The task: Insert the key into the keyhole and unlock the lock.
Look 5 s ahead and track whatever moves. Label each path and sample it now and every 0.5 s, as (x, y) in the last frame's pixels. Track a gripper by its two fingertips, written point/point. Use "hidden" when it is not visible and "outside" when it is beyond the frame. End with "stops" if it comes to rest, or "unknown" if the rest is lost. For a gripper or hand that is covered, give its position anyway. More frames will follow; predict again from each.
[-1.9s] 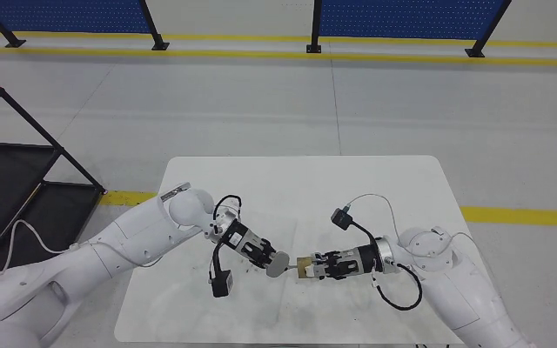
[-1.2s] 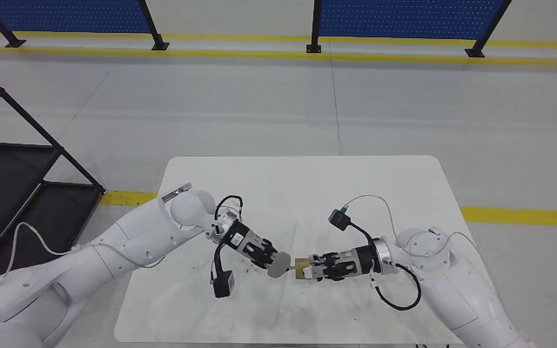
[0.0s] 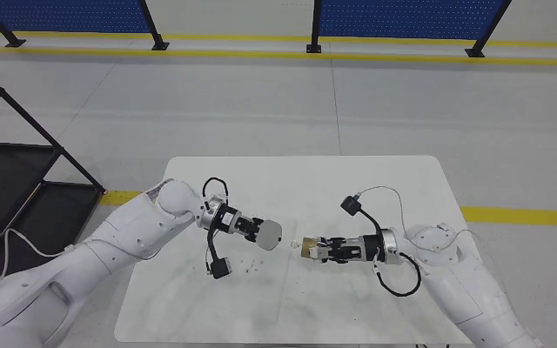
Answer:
brass padlock: (313, 249) (318, 232) (318, 232) (318, 232) (318, 232) (318, 232) (318, 232) (317, 233) (315, 238) stops
small silver key: (298, 245) (304, 228) (304, 228) (304, 228) (304, 228) (304, 228) (304, 228) (303, 229) (301, 233) stops
robot's left gripper: (278, 239)/(275, 242) (275, 217)/(273, 241) (277, 194)/(264, 252) (281, 186)/(273, 244) (286, 199)/(279, 249) (291, 208)/(287, 231) (294, 215)/(291, 238) (296, 220)/(289, 240) (296, 221)/(289, 239) (297, 229)/(294, 236) (298, 230)/(296, 236)
robot's right gripper: (309, 252)/(309, 252) (313, 236)/(314, 236) (313, 236)/(314, 236) (313, 236)/(314, 236) (313, 236)/(314, 236) (313, 236)/(314, 236) (313, 236)/(314, 236) (313, 236)/(314, 236) (311, 243)/(311, 243) stops

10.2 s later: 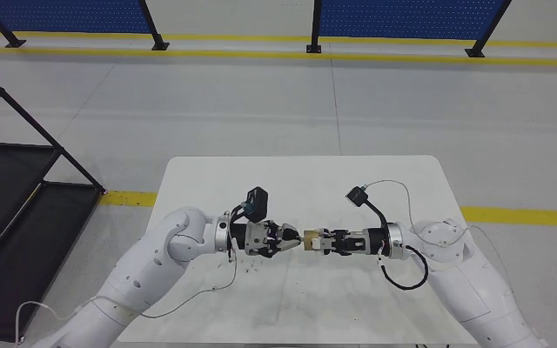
robot's left gripper: (301, 241)/(301, 242) (300, 242)/(300, 242) (294, 226)/(295, 256) (290, 228)/(287, 249) (295, 232)/(291, 257) (300, 231)/(297, 246) (301, 236)/(300, 240) (304, 237)/(304, 237) stops

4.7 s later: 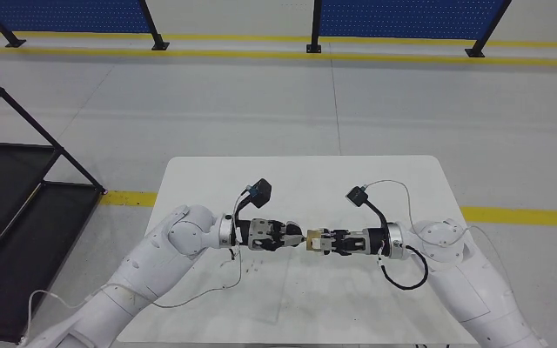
robot's left gripper: (304, 238)/(304, 238) (305, 239)/(305, 239) (305, 239)/(305, 240) (305, 240)/(305, 240) (305, 241)/(305, 241) (306, 241)/(306, 242) (306, 244)/(306, 244) (306, 243)/(306, 244) (306, 242)/(308, 250) (267, 201)/(284, 258) (248, 196)/(269, 252)

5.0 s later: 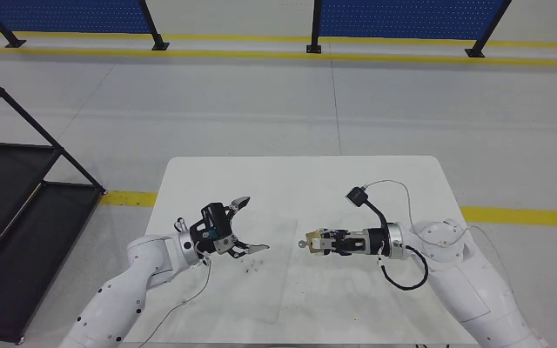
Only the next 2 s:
brass padlock: (319, 241) (314, 249) (311, 253) (308, 254) (305, 254)
small silver key: (305, 244) (303, 252) (301, 257) (299, 261) (301, 265)
robot's right gripper: (312, 244)/(312, 243) (307, 252)/(308, 252) (308, 258)/(309, 258) (307, 258)/(313, 258) (301, 240)/(335, 245)

